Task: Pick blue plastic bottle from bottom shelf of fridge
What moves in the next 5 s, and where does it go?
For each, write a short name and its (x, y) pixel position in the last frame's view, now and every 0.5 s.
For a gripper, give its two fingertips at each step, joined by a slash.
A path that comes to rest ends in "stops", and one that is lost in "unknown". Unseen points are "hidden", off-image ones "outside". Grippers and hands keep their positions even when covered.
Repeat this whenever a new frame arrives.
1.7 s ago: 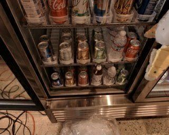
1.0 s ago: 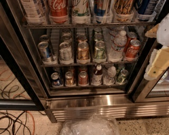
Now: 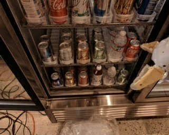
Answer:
robot gripper: (131, 88)/(141, 46) (121, 94)/(135, 56) (116, 97)/(131, 62) (114, 98)/(130, 66) (112, 100)/(130, 70) (106, 101)/(127, 73) (100, 102)/(123, 78) (93, 103)/(117, 83) (90, 103)/(115, 85) (89, 101)/(117, 83) (87, 100)/(116, 82)

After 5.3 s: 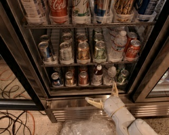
robot gripper: (86, 99)/(114, 82) (86, 96)/(114, 83) (85, 96)/(113, 85) (84, 98)/(111, 88) (83, 99)/(110, 90) (83, 99)/(110, 89) (84, 96)/(110, 88) (83, 93)/(109, 86) (82, 89)/(108, 85) (85, 87)/(104, 83) (86, 86)/(104, 82)

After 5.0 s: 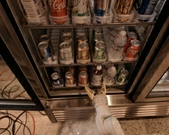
robot gripper: (86, 86)/(104, 82) (87, 83)/(102, 80) (88, 81)/(103, 79) (89, 77)/(104, 77) (90, 75)/(104, 76) stops

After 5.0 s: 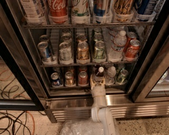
dark drink bottle with white cap: (98, 76) (98, 76) (98, 76) (98, 75) (97, 74) (97, 72) (97, 70) (95, 76) (92, 84) (90, 91) (89, 95)
robot gripper: (91, 75)/(104, 76) (91, 75)/(104, 76) (91, 75)/(104, 76) (91, 74)/(104, 75) (90, 74)/(104, 74) (90, 73)/(104, 72) (90, 72)/(104, 70) (88, 78)/(102, 74) (84, 88)/(99, 81) (83, 95)/(96, 85) (81, 100)/(91, 86)

